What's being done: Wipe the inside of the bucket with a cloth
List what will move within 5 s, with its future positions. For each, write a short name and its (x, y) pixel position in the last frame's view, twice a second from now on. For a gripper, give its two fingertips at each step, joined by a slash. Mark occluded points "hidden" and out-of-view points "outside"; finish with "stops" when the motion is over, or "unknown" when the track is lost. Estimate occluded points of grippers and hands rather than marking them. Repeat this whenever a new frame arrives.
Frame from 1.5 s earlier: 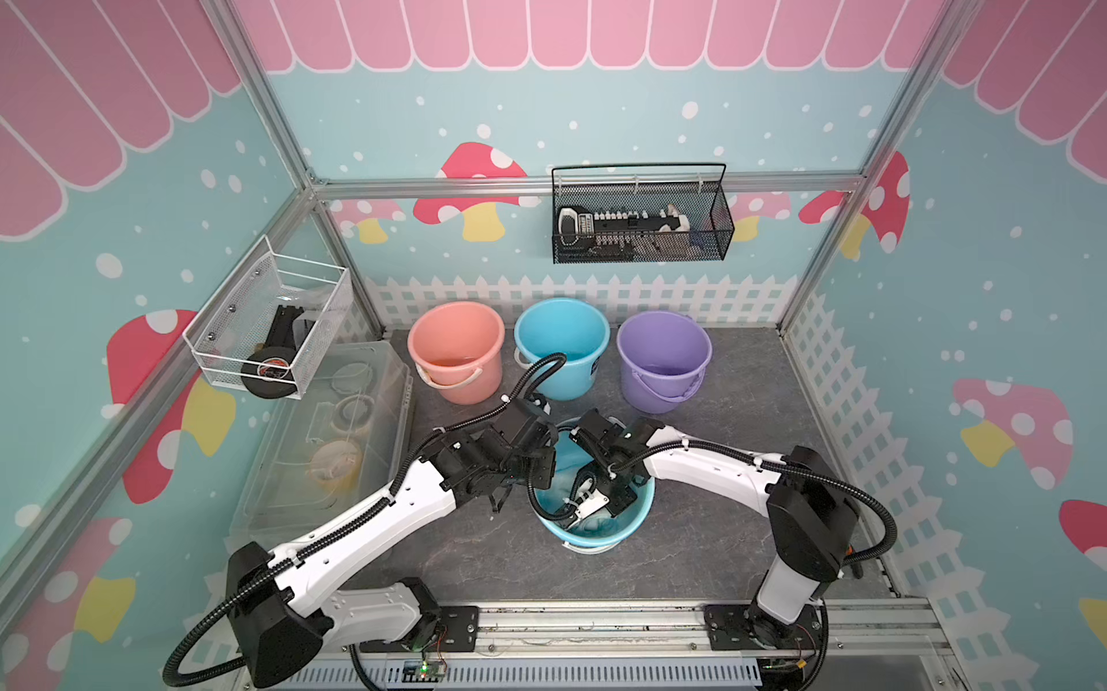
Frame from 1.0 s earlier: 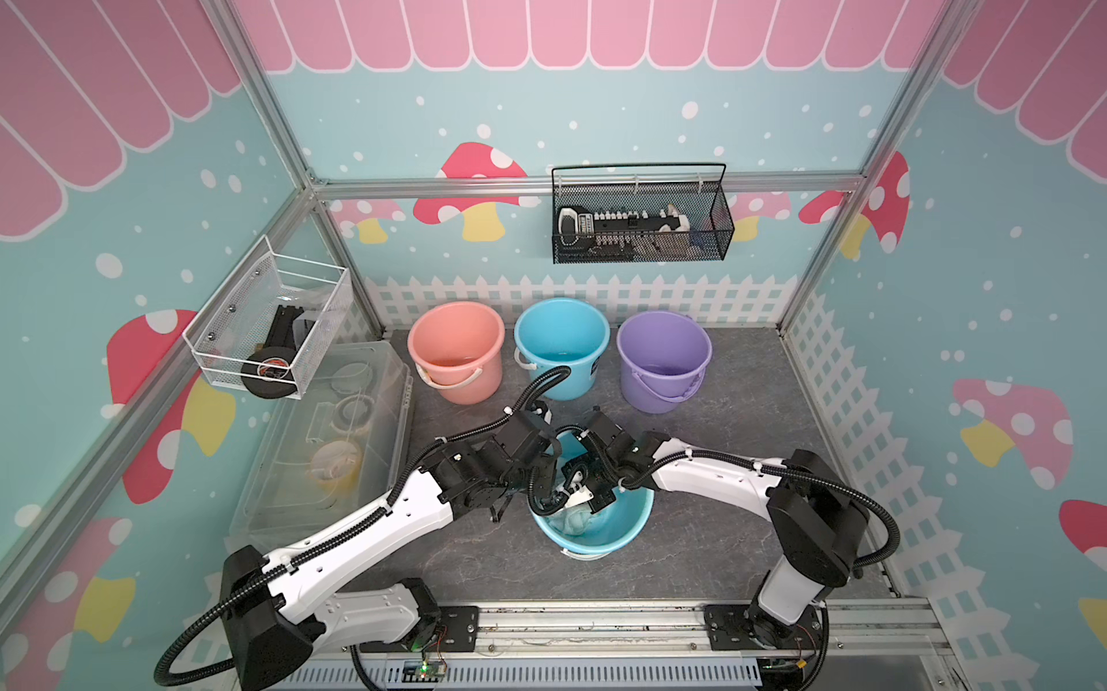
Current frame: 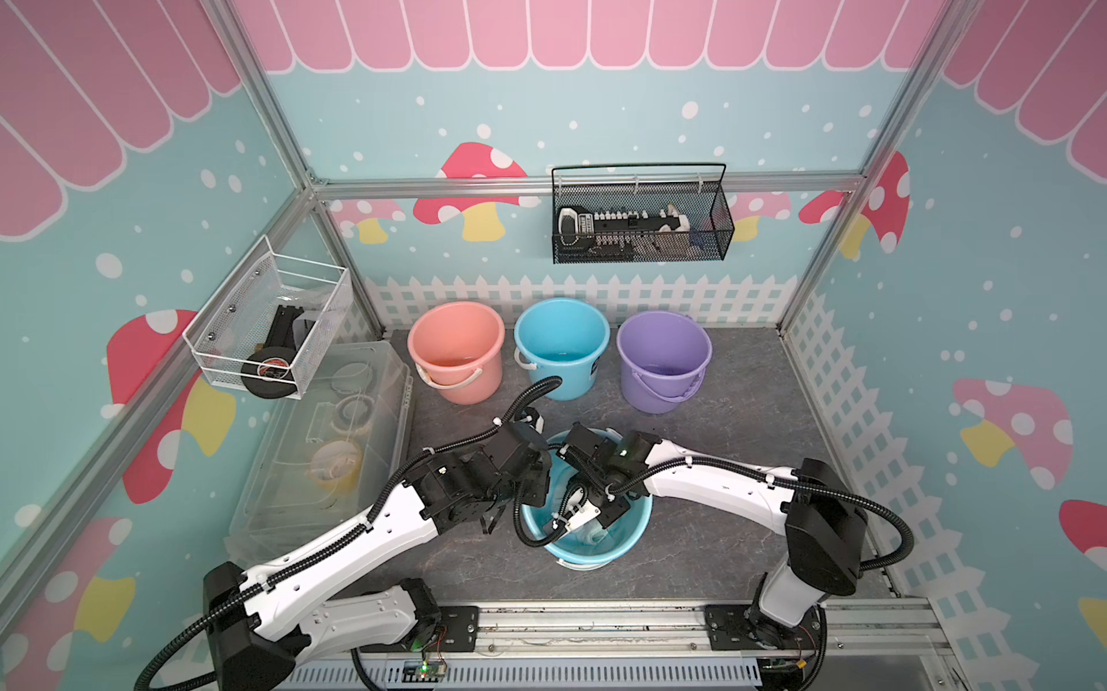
pale green cloth: (593, 523) (591, 521) (589, 519) (581, 531) (575, 526) (580, 517) (580, 531) (571, 522) (580, 532) (588, 534) (590, 503)
robot's right gripper: (584, 511)/(583, 509) (561, 488)/(561, 487) (581, 480)/(580, 478) (577, 523)/(576, 522) (554, 494)/(553, 493) (581, 486)/(580, 485) (569, 523)/(567, 522) (564, 481)/(563, 480) (591, 495)/(590, 493) (579, 529)/(578, 528) (567, 484)/(567, 483)

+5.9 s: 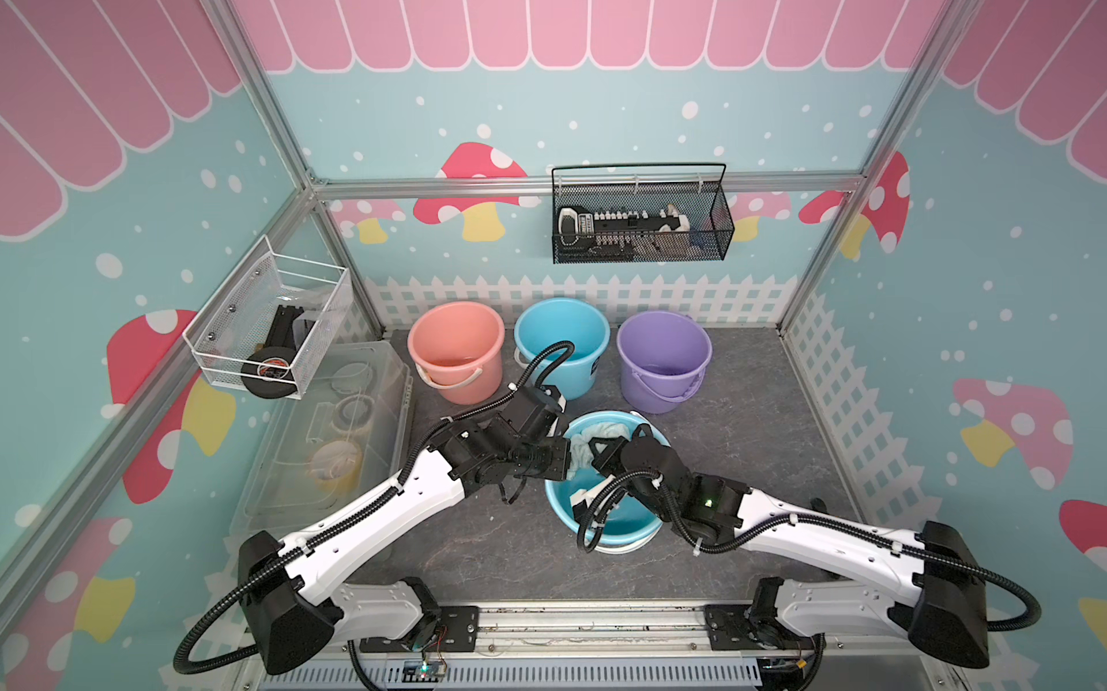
light blue bucket: (607, 482) (611, 483) (612, 481) (612, 479) (612, 477) (609, 477) (611, 472) (611, 474) (612, 474) (609, 471) (598, 459)
pale green cloth: (593, 447) (590, 473) (597, 458) (604, 443) (601, 474) (609, 488) (625, 485) (633, 491) (622, 497) (613, 496) (607, 470)
robot's right gripper: (595, 442)/(594, 441) (591, 469)/(590, 468) (600, 454)/(599, 452) (624, 430)/(623, 429) (611, 458)/(610, 457) (599, 472)/(598, 471) (621, 458)/(620, 456) (641, 471)/(641, 470) (620, 482)/(619, 480) (611, 484)/(610, 482) (619, 455)/(620, 453)

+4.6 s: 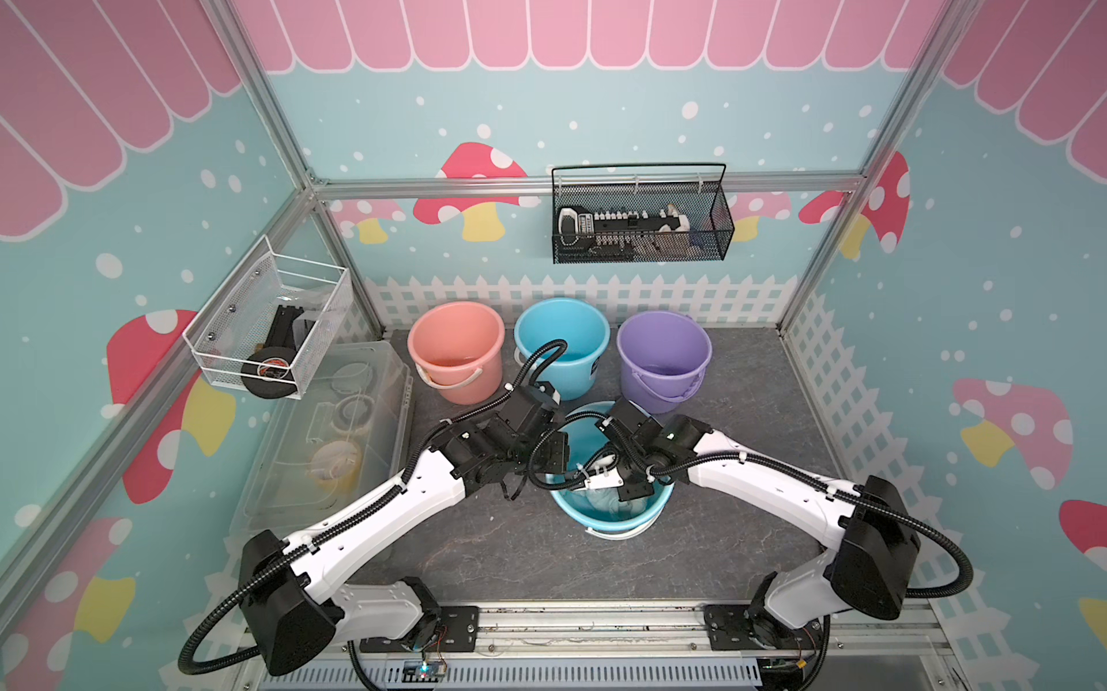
pale green cloth: (611, 496) (607, 470) (603, 481) (595, 487) (593, 488) (589, 487) (583, 486) (583, 477) (590, 457) (588, 453) (589, 470)
robot's right gripper: (609, 478)/(609, 476) (623, 452)/(624, 451) (611, 476)/(612, 475) (596, 497)/(597, 496) (602, 493)/(604, 492) (587, 502)/(588, 502) (572, 489)/(573, 488) (579, 472)/(581, 471) (598, 444)/(598, 443) (577, 416)/(577, 415) (577, 452)/(576, 451)

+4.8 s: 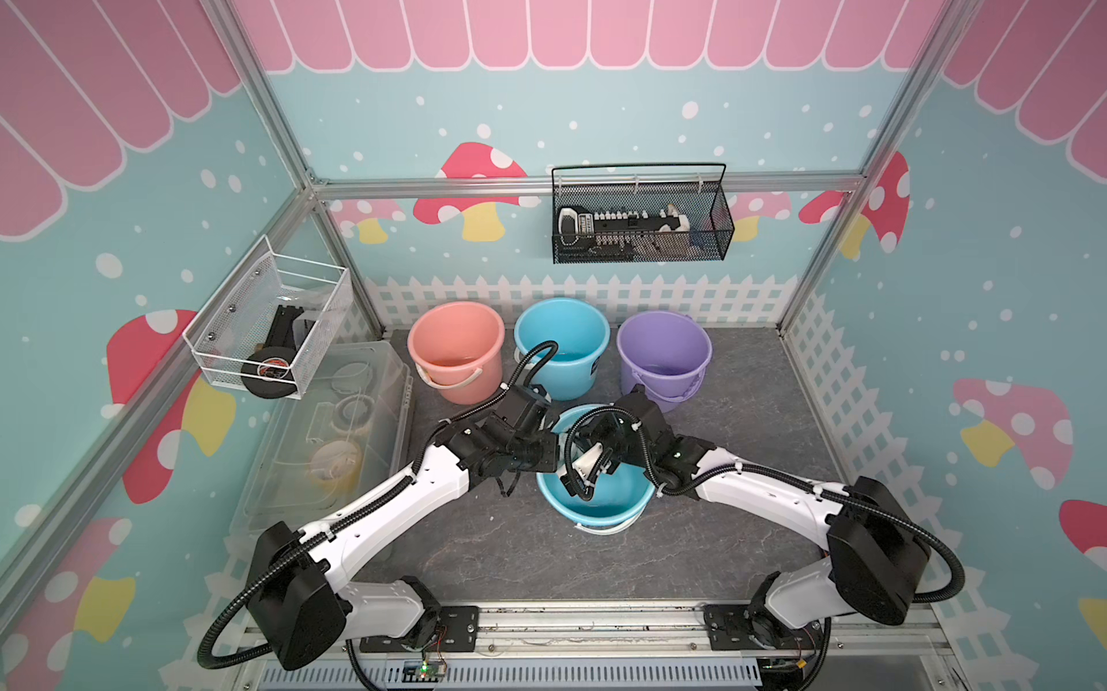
light blue bucket: (597, 468) (600, 473) (603, 475) (605, 475) (605, 475) (603, 475) (602, 476) (603, 473) (602, 463) (597, 449) (595, 442)
pale green cloth: (588, 463) (589, 481) (582, 473) (581, 442) (604, 461) (622, 492) (576, 500) (582, 461) (600, 453) (618, 442) (651, 405)
robot's right gripper: (571, 433)/(570, 432) (581, 469)/(580, 468) (591, 468)/(589, 467) (576, 426)/(575, 425) (599, 427)/(598, 426) (633, 487)/(632, 485) (577, 507)/(576, 506) (580, 424)/(579, 422) (629, 439)/(628, 438) (619, 428)/(620, 426) (690, 386)/(691, 385)

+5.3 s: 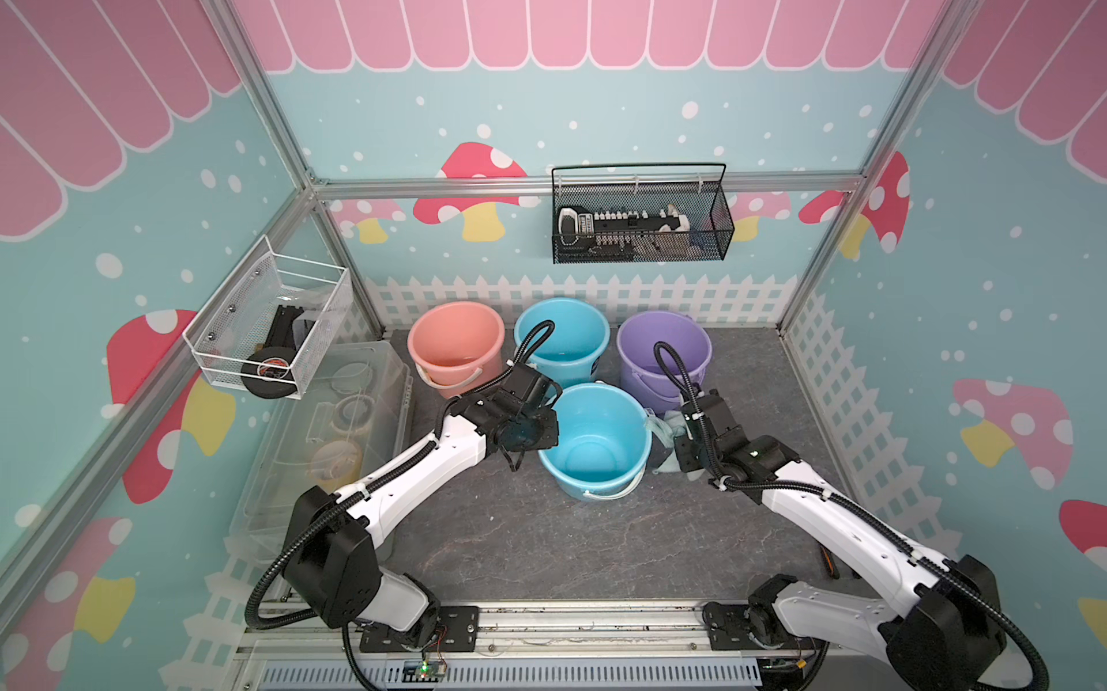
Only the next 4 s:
pale green cloth: (669, 441) (668, 470) (676, 469) (685, 469) stops
robot's left gripper: (545, 435)/(553, 434) (524, 425)/(546, 421) (459, 433)/(500, 422) (416, 449)/(460, 433) (410, 445)/(452, 428) (399, 437)/(440, 423) (405, 413)/(446, 401) (422, 411)/(465, 406) (424, 411)/(466, 406)
robot's right gripper: (691, 437)/(692, 437) (669, 462)/(695, 459) (681, 431)/(726, 428) (695, 428)/(740, 422) (699, 425)/(745, 415) (721, 431)/(768, 427) (711, 431)/(754, 429) (709, 417)/(752, 414) (710, 419)/(753, 417)

